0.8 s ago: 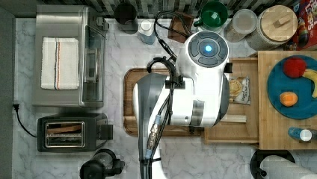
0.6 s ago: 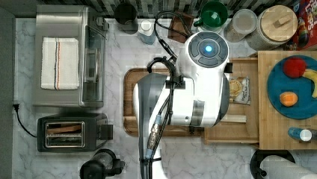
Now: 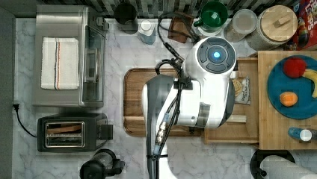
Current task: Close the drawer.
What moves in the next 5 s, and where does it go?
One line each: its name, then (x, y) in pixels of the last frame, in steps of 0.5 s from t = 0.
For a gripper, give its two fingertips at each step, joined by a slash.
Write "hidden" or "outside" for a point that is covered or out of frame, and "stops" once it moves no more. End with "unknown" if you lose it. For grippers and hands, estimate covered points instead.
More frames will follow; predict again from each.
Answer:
wooden drawer with black handle: (231, 100) (231, 100) (231, 100) (231, 100) (231, 100) (231, 100) (232, 100) (235, 100) (248, 100) (264, 100) (283, 100)
small bag of chips: (229, 90) (229, 90) (229, 90) (229, 90) (229, 90) (229, 90) (230, 90) (233, 90) (240, 90) hidden hidden
pale wooden block: (232, 118) (232, 118) (232, 118) (232, 118) (232, 118) (232, 118) (233, 118) (237, 118) (243, 118) hidden hidden
gripper: (194, 81)/(185, 74) (201, 85)/(177, 81) (181, 92)/(165, 92) (165, 90)/(161, 91) (168, 92)/(164, 92) (176, 96)/(172, 96) (184, 96)/(180, 96) (195, 95)/(191, 96) (207, 94)/(203, 95) (225, 92)/(221, 94) (244, 92)/(241, 93)

